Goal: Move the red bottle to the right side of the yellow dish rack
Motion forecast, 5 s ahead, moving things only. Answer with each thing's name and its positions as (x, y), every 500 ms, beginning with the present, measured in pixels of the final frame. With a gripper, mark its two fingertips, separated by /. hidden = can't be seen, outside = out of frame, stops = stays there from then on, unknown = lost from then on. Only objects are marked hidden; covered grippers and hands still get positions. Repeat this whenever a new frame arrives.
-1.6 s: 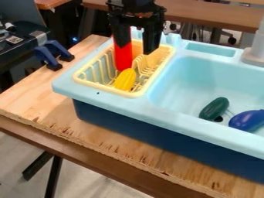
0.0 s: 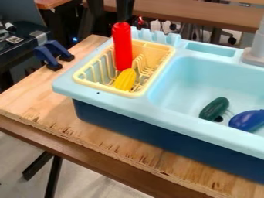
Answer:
red bottle: (123, 46) (123, 46) (123, 46) (122, 47) (117, 41) (126, 34) (139, 32) (144, 41) (149, 50) stops
black robot gripper: (98, 17)/(124, 21) (102, 15)/(125, 20) (106, 17)/(125, 22) (113, 22)/(121, 24) (109, 16)/(115, 18) (120, 8)/(125, 9) (134, 7)/(140, 8) (138, 16)/(144, 18) (142, 25)/(148, 27) (137, 19)/(153, 22) (134, 16)/(156, 20)

